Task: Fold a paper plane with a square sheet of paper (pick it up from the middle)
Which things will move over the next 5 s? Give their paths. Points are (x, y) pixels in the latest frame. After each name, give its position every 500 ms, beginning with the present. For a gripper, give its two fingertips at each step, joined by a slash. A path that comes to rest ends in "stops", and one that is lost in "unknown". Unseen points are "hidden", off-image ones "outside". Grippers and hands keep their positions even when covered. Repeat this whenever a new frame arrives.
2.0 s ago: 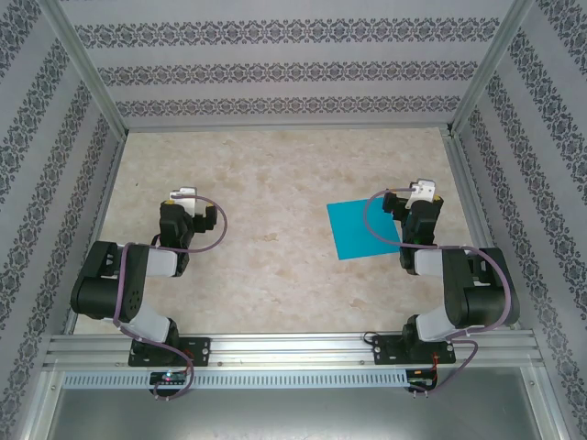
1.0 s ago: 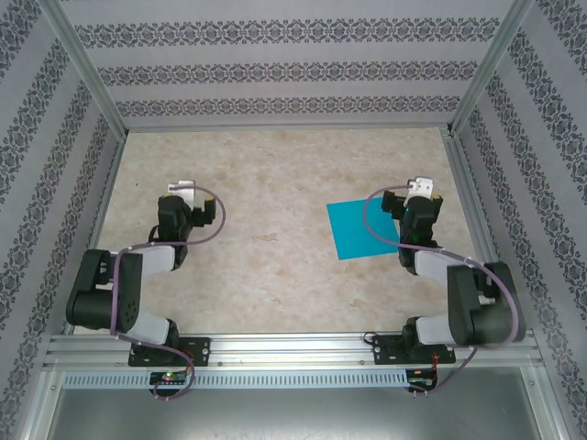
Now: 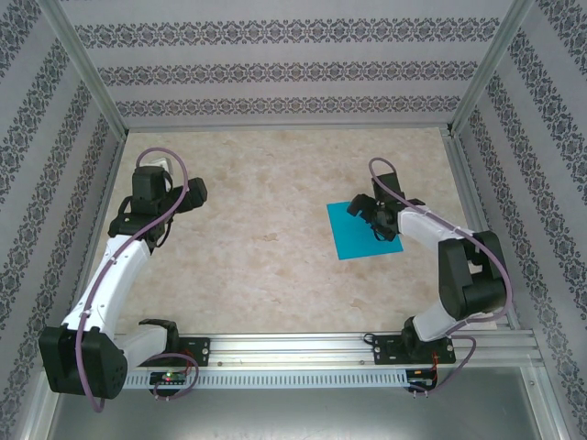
teal square paper sheet: (363, 227) (342, 229) (323, 236) (307, 241) (307, 241) (307, 241) (307, 241) (308, 240) (293, 231) (282, 226) (281, 225)
robot's left gripper: (165, 196)/(197, 186) (169, 200)/(201, 191) (171, 203)/(203, 194) (174, 205)/(205, 196) (176, 207)/(206, 198) (176, 207)/(207, 198) (176, 207)/(207, 198) (177, 208)/(208, 199) (191, 216)/(218, 205) (225, 233)/(244, 218) (262, 238)/(273, 225)
robot's right gripper: (354, 210)/(379, 228) (307, 222)/(334, 234) (275, 245)/(305, 247) (291, 229)/(319, 221) (302, 250)/(321, 228) (302, 252)/(319, 230) (303, 251)/(319, 231) (305, 246)/(319, 230) (291, 237)/(300, 235) (275, 220)/(284, 225) (277, 219)/(285, 227)

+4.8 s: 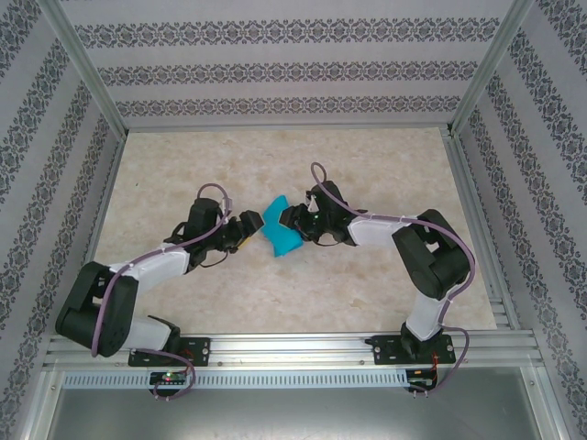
teal square paper sheet: (283, 226) (279, 222) (277, 221) (284, 228) (287, 233) (290, 238) stops
robot's left gripper: (250, 237)/(263, 223) (265, 235)/(273, 223) (267, 225)/(270, 219) (274, 217)/(275, 216) (285, 230)/(286, 229) (282, 233)/(282, 233) (279, 237)/(279, 236) (269, 238)/(280, 231) (262, 231)/(273, 224) stops
robot's right gripper: (279, 222)/(287, 229) (278, 217)/(285, 226) (278, 217)/(284, 226) (291, 216)/(307, 230) (295, 218)/(314, 226) (287, 230)/(303, 234) (290, 235)/(304, 239) (293, 238)/(305, 239) stops

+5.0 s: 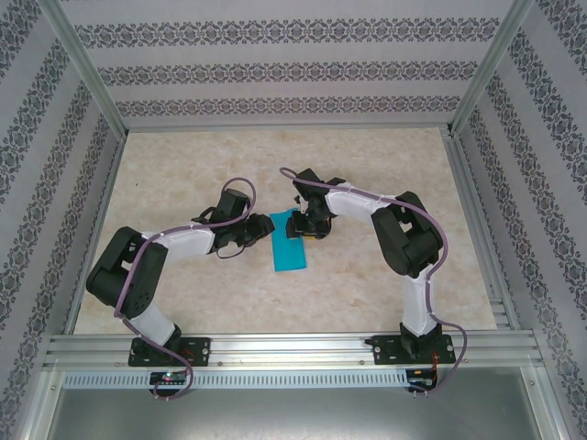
robot's left gripper: (264, 234)/(272, 229) (272, 236)/(275, 234) (278, 238)/(280, 237) stops
robot's right gripper: (292, 240)/(306, 241) (292, 240)/(307, 241) (292, 240)/(307, 241) (292, 241)/(306, 242) (292, 241)/(306, 241) (299, 226)/(315, 228) (292, 227)/(292, 227) (287, 237)/(287, 237) (294, 238)/(294, 238) (306, 227)/(306, 227) (290, 226)/(290, 226)

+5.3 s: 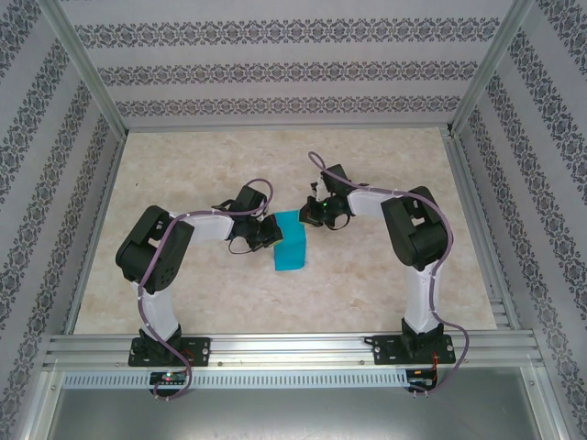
robot's left gripper: (279, 242)/(280, 241) (279, 241)/(280, 241) (279, 242)/(280, 241) (279, 242)/(280, 242) (279, 242)/(280, 241) (280, 242)/(280, 241) (280, 242)/(280, 241) (280, 242)/(280, 241) (280, 241)/(280, 241) (281, 235)/(281, 235) (283, 229)/(284, 229)
robot's right gripper: (300, 221)/(300, 221) (297, 212)/(297, 212) (299, 210)/(299, 210) (302, 212)/(302, 212) (291, 237)/(291, 237) (303, 248)/(303, 248) (287, 246)/(287, 246) (294, 259)/(294, 259) (306, 271)/(306, 271) (300, 221)/(300, 221) (302, 215)/(302, 215)

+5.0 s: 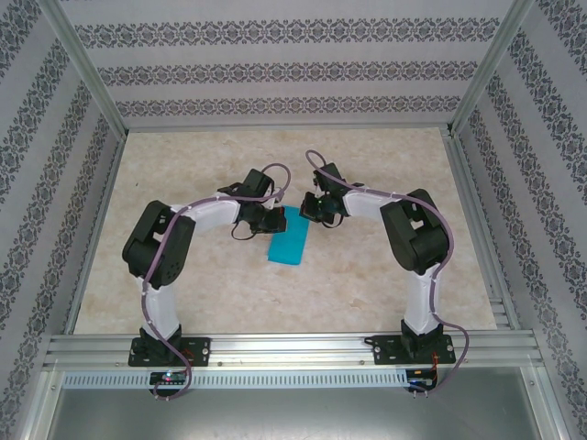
teal square paper sheet: (290, 236) (304, 236) (315, 238) (317, 238) (317, 239) (317, 239) (316, 240) (316, 240) (314, 240) stops
robot's left gripper: (283, 230)/(284, 230) (283, 230)/(284, 230) (302, 251)/(303, 251) (309, 253)/(309, 252) (311, 254)/(311, 253) (309, 254)/(309, 254) (308, 255)/(309, 255) (305, 256)/(306, 255) (304, 256)/(305, 255) (298, 250)/(298, 250) (298, 250)/(298, 250)
robot's right gripper: (301, 215)/(301, 215) (328, 226)/(328, 226) (334, 236)/(334, 236) (318, 244)/(318, 244) (316, 249)/(316, 249) (317, 252)/(317, 252) (317, 252)/(317, 252) (326, 248)/(326, 248) (355, 244)/(355, 244) (327, 235)/(327, 235) (318, 247)/(318, 247)

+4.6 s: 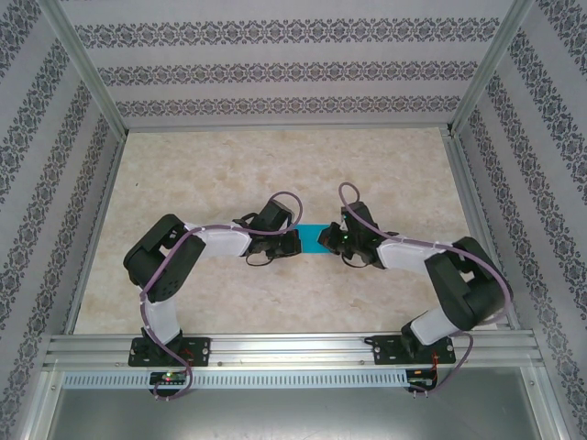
teal square paper sheet: (310, 238) (310, 238) (310, 237) (310, 236) (311, 237) (311, 237) (311, 237) (309, 240) (308, 246) stops
robot's left gripper: (297, 250)/(298, 250) (299, 250)/(299, 250) (303, 249)/(303, 248) (299, 247)/(299, 246) (281, 246)/(282, 246) (259, 237)/(261, 236) (208, 216)/(238, 206) (192, 224)/(224, 213) (196, 229)/(226, 218) (213, 232)/(241, 220) (228, 236)/(253, 223)
robot's right gripper: (319, 240)/(319, 240) (318, 247)/(318, 247) (318, 246)/(318, 246) (318, 246)/(318, 246) (319, 246)/(319, 246) (324, 245)/(324, 245) (287, 221)/(297, 223) (275, 236)/(286, 236) (285, 269)/(296, 266) (323, 235)/(336, 240) (323, 234)/(335, 239)

